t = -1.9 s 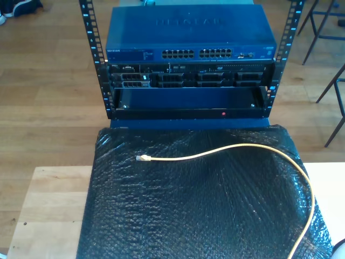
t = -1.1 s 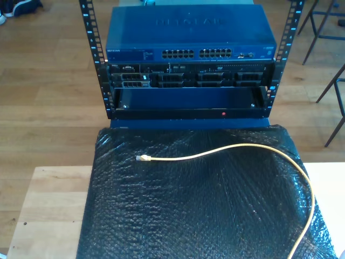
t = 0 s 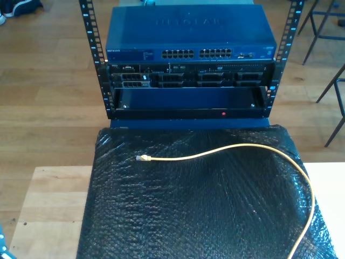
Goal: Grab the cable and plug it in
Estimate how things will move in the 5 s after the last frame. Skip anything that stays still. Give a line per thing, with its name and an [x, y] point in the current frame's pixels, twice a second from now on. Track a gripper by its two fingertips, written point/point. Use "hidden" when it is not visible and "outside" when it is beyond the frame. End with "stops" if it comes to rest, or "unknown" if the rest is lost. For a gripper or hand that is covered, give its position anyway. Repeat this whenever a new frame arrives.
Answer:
robot's left gripper: outside [19, 250]/outside [37, 237]/outside [67, 219]/[47, 257] [78, 207]/[61, 241] [82, 188]/[74, 220] [79, 174]/[77, 205] [75, 163]/[74, 195] stops
robot's right gripper: outside outside outside [341, 184]/[334, 153] [287, 158]/[283, 129] [241, 144]/[238, 115] [230, 144]/[228, 115] [206, 141]/[204, 113] [182, 146]/[179, 119] [167, 152]/[165, 126] [162, 157]/[163, 131]

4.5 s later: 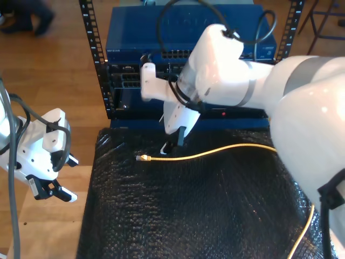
robot's right gripper: [167, 152]/[165, 126] [162, 157]/[163, 131] [161, 162]/[163, 136] [152, 168]/[155, 142] [150, 172]/[152, 147] [151, 176]/[153, 154] [149, 167]/[151, 150] [151, 167]/[153, 154] [151, 163]/[152, 153] stops

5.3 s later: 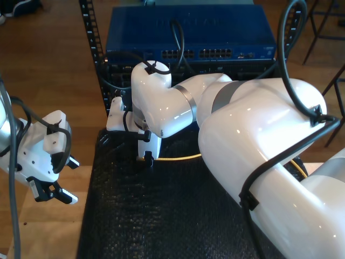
yellow ethernet cable: [267, 147] [267, 147] [267, 147] [277, 150] [288, 157] [296, 168] [294, 176] [291, 174] [288, 172] stops
robot's left gripper: [76, 166]/[75, 197] [76, 166]/[75, 197] [76, 167]/[75, 198] [77, 168]/[75, 199] [84, 169]/[81, 200] [108, 148]/[107, 178] [154, 140]/[151, 171] [170, 129]/[168, 160] [181, 117]/[180, 149] [185, 110]/[184, 141] [187, 110]/[187, 136]
robot's right gripper: [153, 164]/[154, 156] [152, 163]/[153, 157] [152, 163]/[153, 159] [160, 160]/[160, 156] [188, 149]/[188, 145] [215, 151]/[215, 147] [225, 157]/[225, 152] [212, 135]/[212, 130] [206, 126]/[206, 121] stops

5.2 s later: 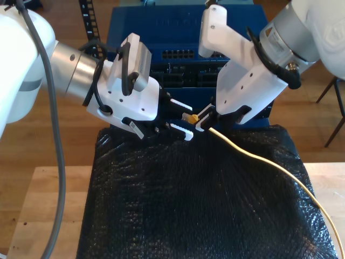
yellow ethernet cable: [287, 172] [287, 172] [287, 173] [287, 174] [287, 174] [287, 174] [287, 176] [286, 175] [286, 170] [280, 161] [274, 155]
robot's left gripper: [188, 113]/[188, 134] [191, 118]/[192, 128] [192, 120]/[192, 126] [192, 121]/[192, 126] [193, 124]/[193, 129] [193, 127]/[193, 132] [193, 125]/[193, 129] [191, 120]/[191, 124] [191, 101]/[192, 105] [188, 92]/[188, 95] [183, 94]/[182, 96]
robot's right gripper: [204, 127]/[204, 122] [204, 127]/[204, 122] [204, 129]/[205, 124] [204, 129]/[205, 124] [204, 128]/[204, 124] [204, 128]/[204, 123] [206, 130]/[207, 114] [211, 124]/[213, 97] [221, 122]/[214, 79] [234, 116]/[219, 62] [239, 102]/[226, 44]

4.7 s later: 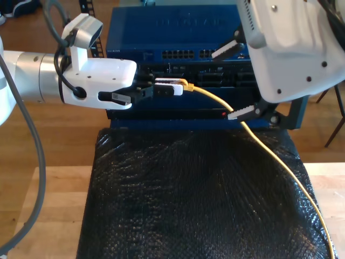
yellow ethernet cable: [275, 157] [273, 153] [270, 149] [268, 145] [265, 140] [264, 138] [266, 136] [265, 137] [262, 139] [261, 139] [259, 140]
robot's left gripper: [179, 88]/[179, 91] [184, 94]/[183, 95] [186, 94]/[183, 96] [182, 85]/[179, 86] [177, 78]/[173, 78] [175, 79]/[171, 80] [175, 81]/[170, 81] stops
robot's right gripper: [236, 114]/[221, 58] [240, 99]/[229, 40] [224, 91]/[214, 29] [196, 102]/[187, 39] [200, 100]/[192, 36] [199, 86]/[194, 38] [197, 84]/[194, 44] [192, 86]/[188, 49] [190, 85]/[186, 55] [186, 86]/[183, 59] [185, 88]/[182, 66]

